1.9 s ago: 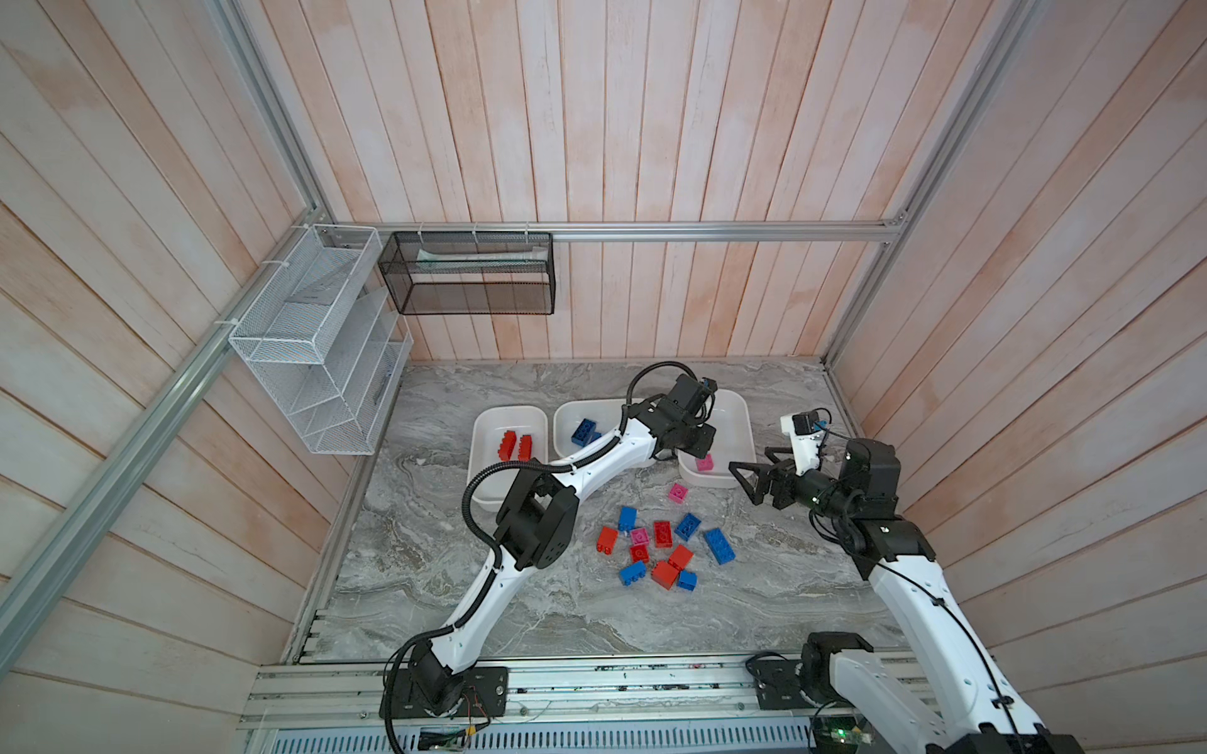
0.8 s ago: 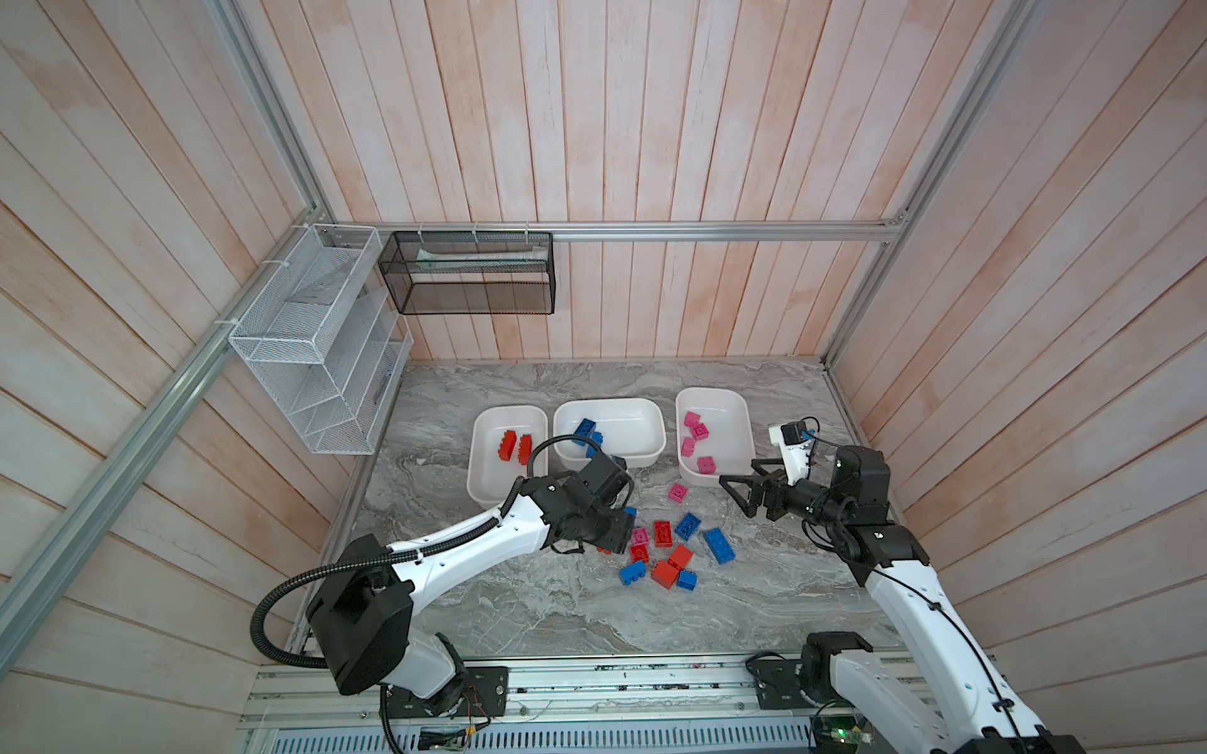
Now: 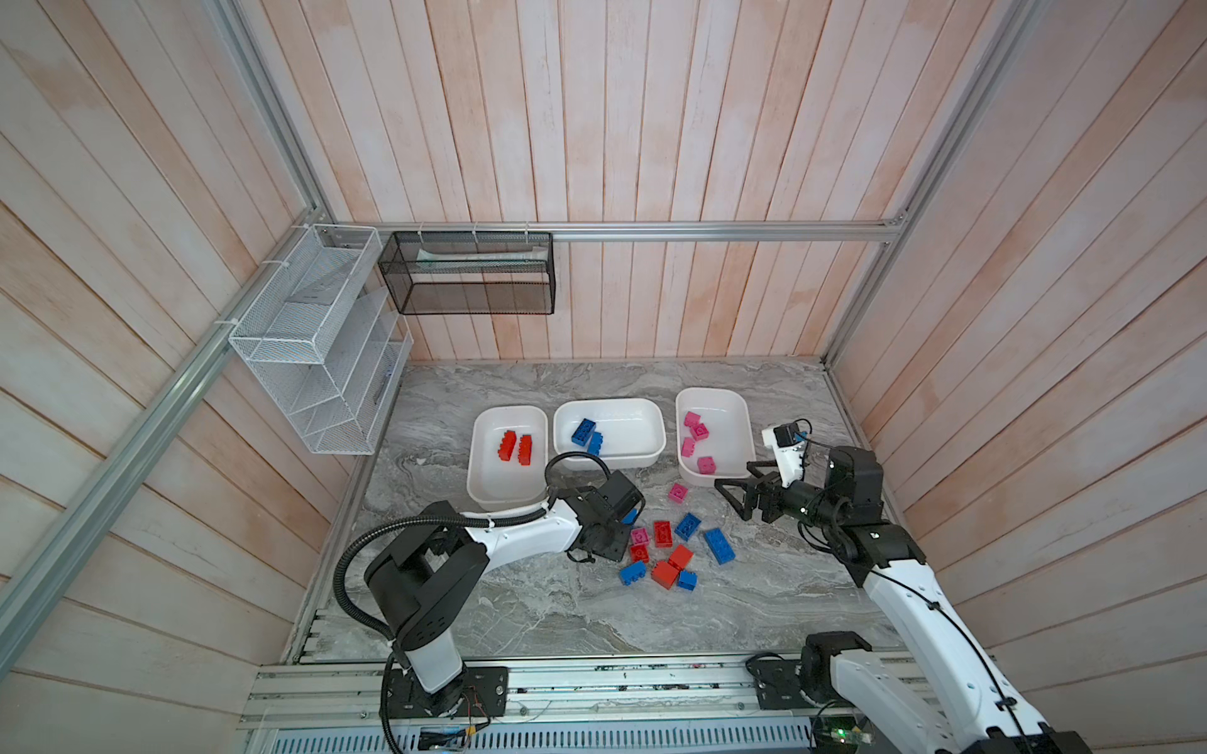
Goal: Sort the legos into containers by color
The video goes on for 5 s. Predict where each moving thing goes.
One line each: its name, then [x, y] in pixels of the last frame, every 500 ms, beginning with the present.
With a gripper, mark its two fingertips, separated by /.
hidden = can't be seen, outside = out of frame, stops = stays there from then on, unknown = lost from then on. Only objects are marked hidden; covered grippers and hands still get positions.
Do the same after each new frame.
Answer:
robot's left gripper: [599, 539]/[620, 546] [600, 532]/[614, 537] [518, 456]/[533, 456] [487, 437]/[501, 437] [484, 437]/[509, 438] [556, 455]/[589, 457] [609, 507]/[641, 513] [616, 513]/[637, 519] [615, 517]/[629, 522] [600, 443]/[615, 446] [602, 411]/[615, 414]

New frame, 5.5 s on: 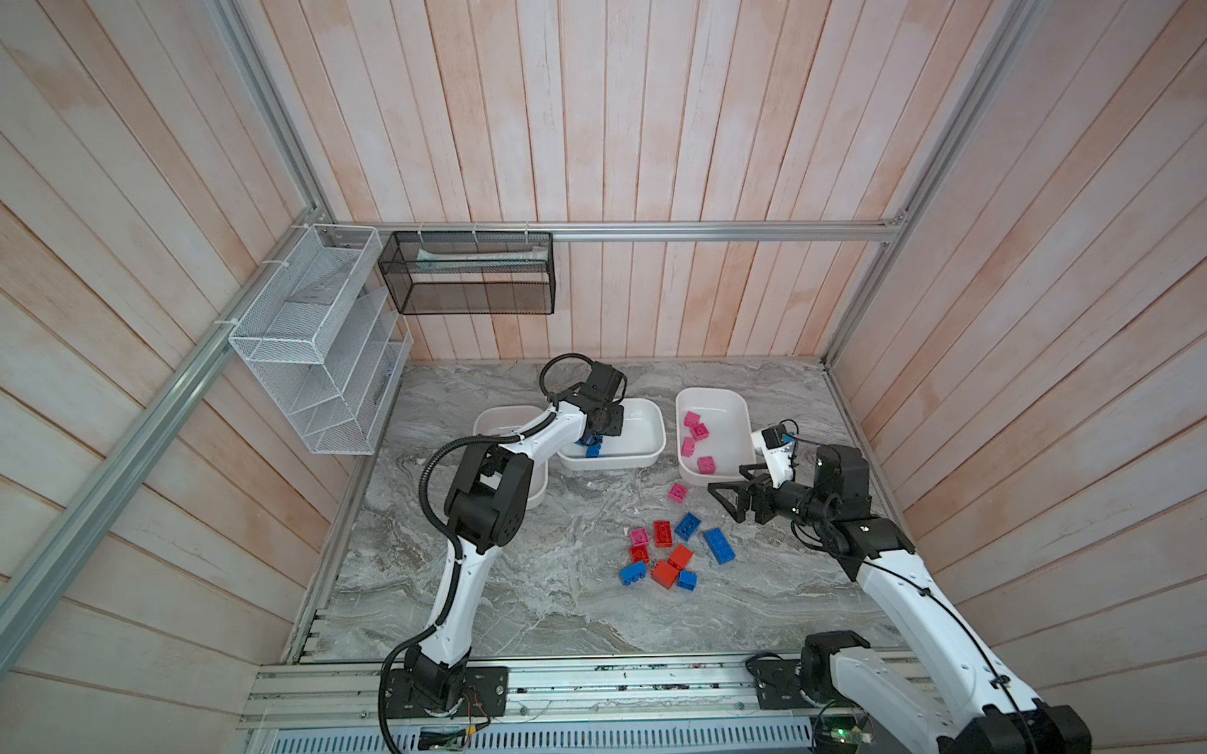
pink lego brick: [637, 537] [637, 537] [637, 537] hidden hidden hidden hidden hidden hidden hidden [715, 462]
robot's left gripper: [600, 420]/[613, 421] [589, 421]/[615, 424] [621, 482]/[649, 497] [630, 519]/[654, 540] [627, 523]/[647, 544] [630, 522]/[641, 534] [627, 483]/[639, 492] [679, 430]/[691, 437] [699, 432]/[715, 440] [675, 421]/[704, 438] [607, 458]/[642, 478]

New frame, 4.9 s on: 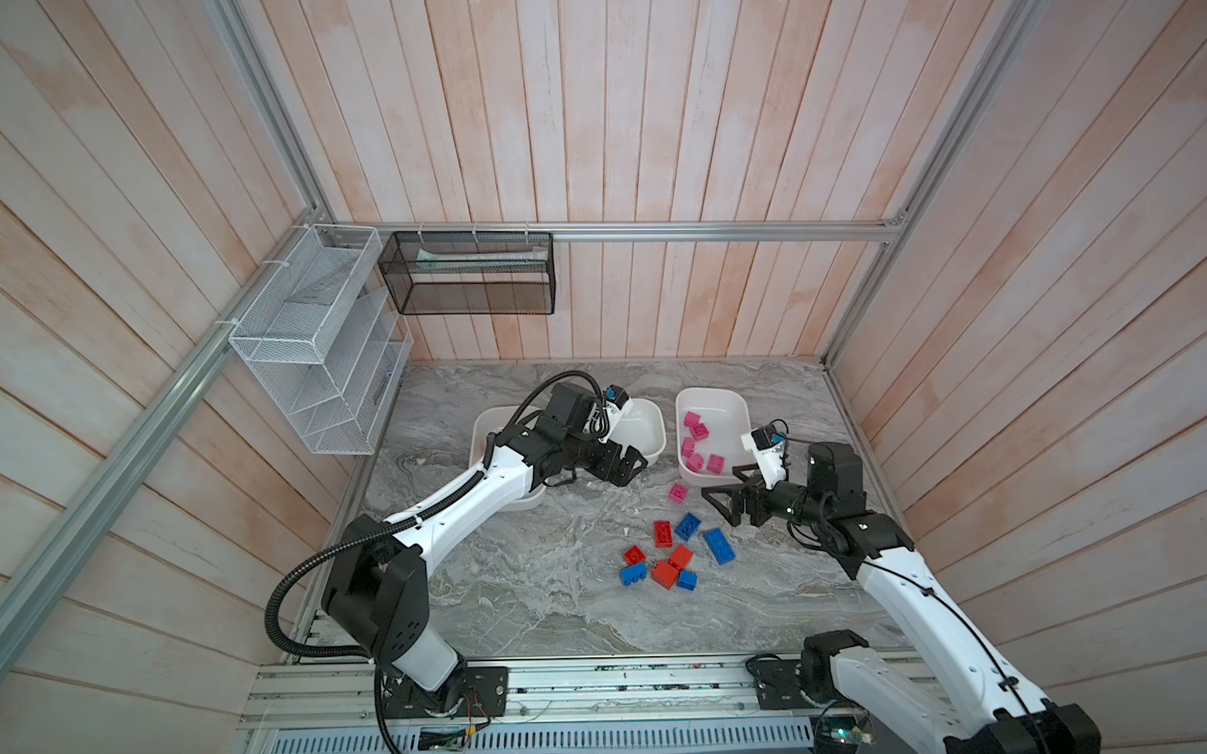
small red lego brick: [634, 554] hidden hidden hidden hidden hidden hidden hidden hidden [500, 470] [500, 469]
robot's left gripper: [610, 447]/[645, 467] [599, 515]/[632, 533] [610, 546]/[637, 567] [615, 543]/[641, 565] [624, 536]/[649, 555] [617, 540]/[638, 557] [613, 543]/[625, 552] [576, 478]/[590, 484] [507, 457]/[521, 457] [492, 465]/[524, 461] [510, 444]/[545, 439]
robot's right gripper: [703, 490]/[733, 471] [699, 493]/[728, 473] [699, 494]/[729, 474] [699, 494]/[729, 474] [700, 493]/[730, 473] [700, 493]/[730, 473] [699, 494]/[729, 474] [697, 493]/[725, 472] [689, 490]/[717, 470] [683, 496]/[710, 473] [670, 520]/[692, 488]

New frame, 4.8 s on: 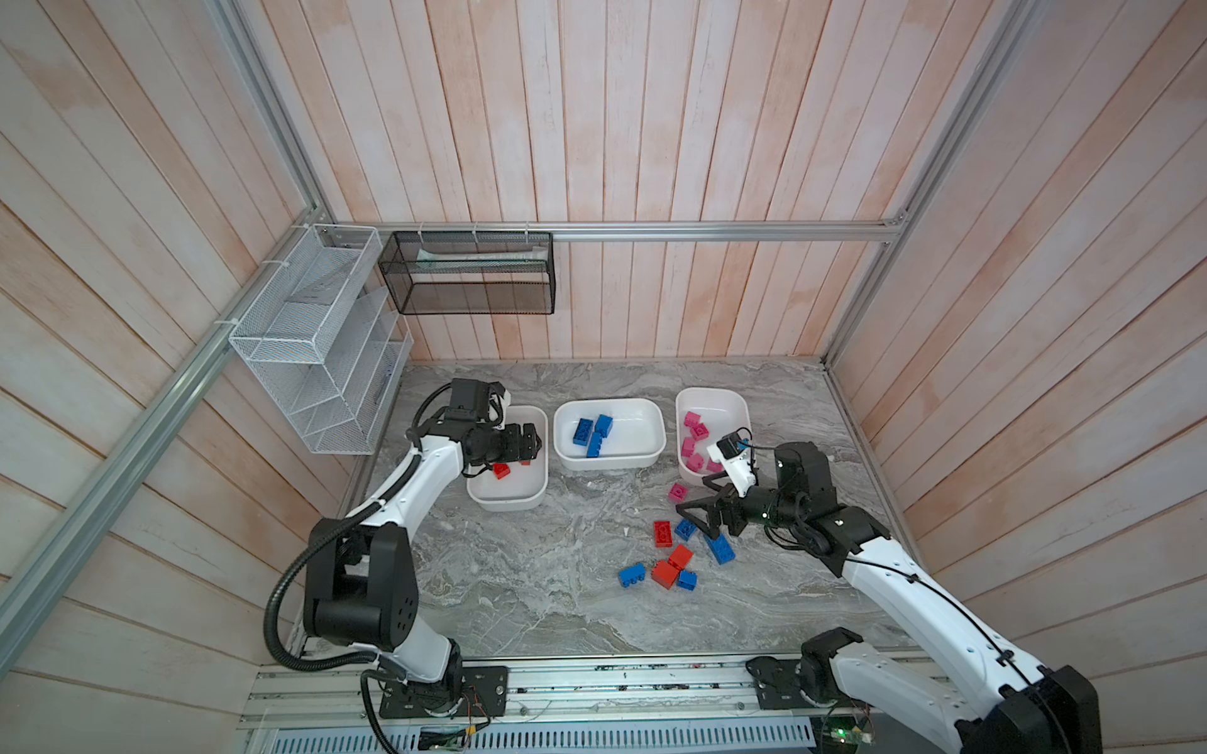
blue lego brick: [632, 573] [632, 573] [632, 573] [632, 574] [629, 542] [623, 460] hidden [624, 437] stops
robot's left gripper: [501, 449]/[540, 444] [521, 471]/[549, 464] [526, 475]/[551, 468] stops
robot's right gripper: [677, 508]/[703, 482] [664, 531]/[682, 491] [644, 585]/[646, 533] [628, 592]/[624, 560] [625, 577]/[624, 566] [614, 454]/[617, 444] [615, 441]/[619, 432] [631, 449]/[647, 429] [640, 523]/[671, 515] [651, 534]/[670, 532] [648, 512]/[662, 510]

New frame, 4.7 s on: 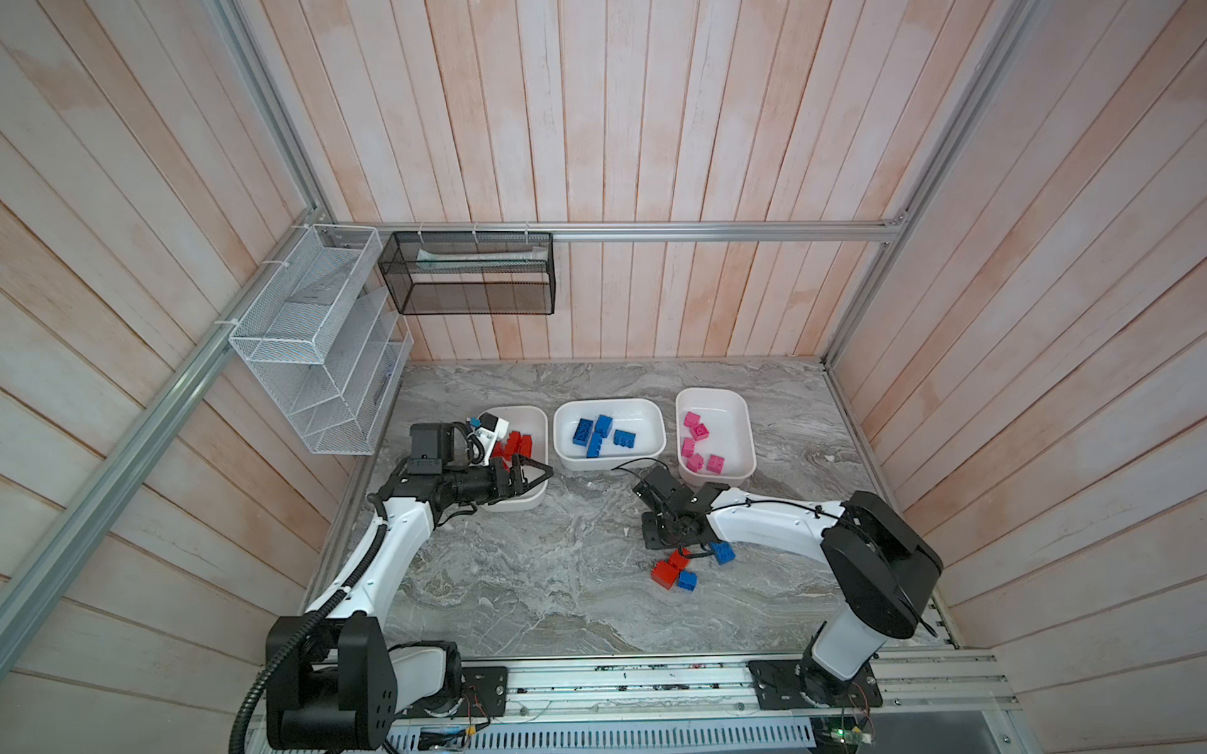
red lego brick: hidden hidden [611, 432] [561, 445] [533, 463] [515, 475] stops
red lego brick: [664, 573] [664, 573] [664, 573] [664, 573] [664, 573] [664, 573] [664, 573] [664, 573] hidden hidden [548, 471]
robot's left gripper: [528, 481]/[552, 472] [528, 481]/[552, 472] [519, 478]/[546, 469] [506, 491]/[534, 477] [504, 499]/[533, 483] [505, 501]/[534, 486] [507, 505]/[536, 490] [508, 507]/[537, 492] [508, 506]/[537, 492] [502, 505]/[533, 492] [483, 504]/[516, 487]
robot's right gripper: [652, 534]/[665, 533] [653, 472]/[667, 471] [604, 433]/[615, 430] [514, 435]/[524, 432] [508, 454]/[526, 448] [579, 459]/[602, 449] [637, 563]/[663, 549] [641, 575]/[665, 559] [653, 581]/[669, 569] [624, 550]/[636, 542] [526, 467]/[536, 462]

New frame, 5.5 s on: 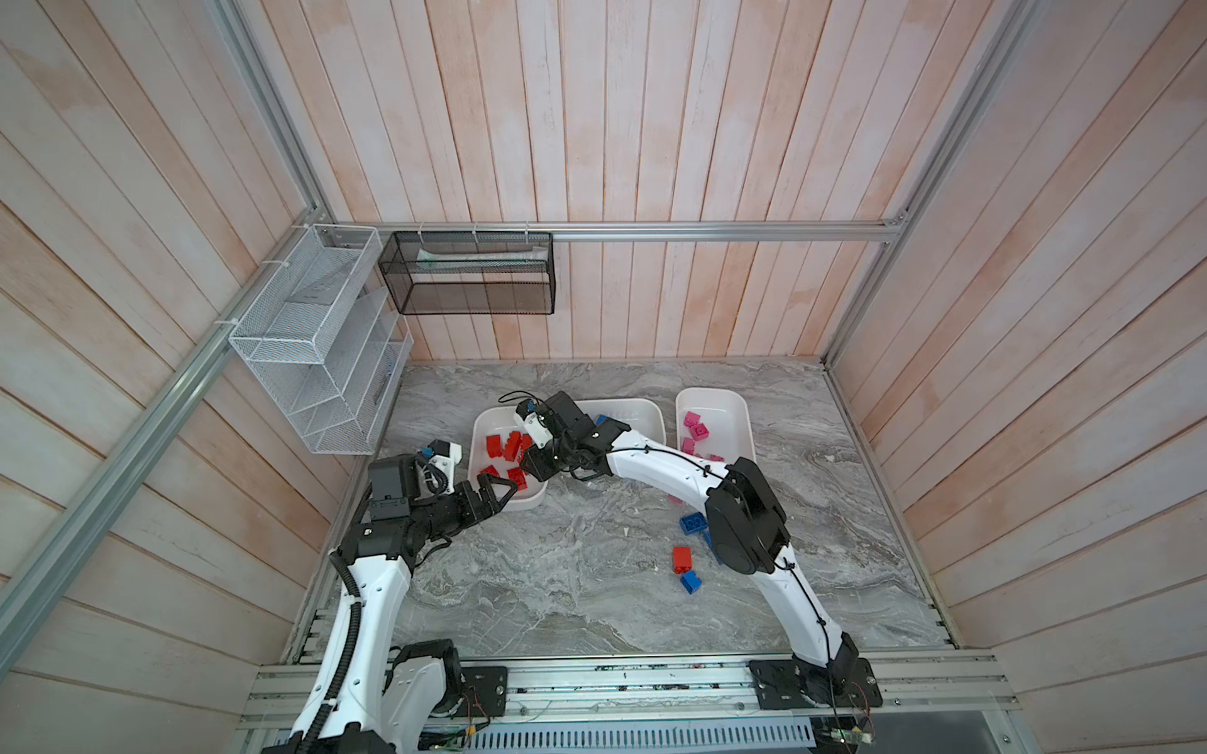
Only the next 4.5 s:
red lego brick: [681, 560] [681, 560] [681, 560] hidden hidden [573, 471] [525, 466] [519, 486] stops
robot's left gripper: [485, 504]/[516, 487] [488, 504]/[518, 486] [501, 504]/[528, 488] [512, 503]/[539, 488] [512, 504]/[539, 489] [495, 505]/[523, 488] [479, 506]/[509, 486] [479, 507]/[508, 486] [495, 508]/[519, 486] [511, 506]/[534, 487]
robot's right gripper: [520, 466]/[531, 458] [544, 453]/[565, 439] [645, 525]/[674, 516] [664, 556]/[695, 554] [671, 559]/[686, 558] [588, 483]/[602, 481] [510, 468]/[522, 463] [509, 486]/[527, 476] [605, 505]/[632, 495] [671, 565]/[703, 559]

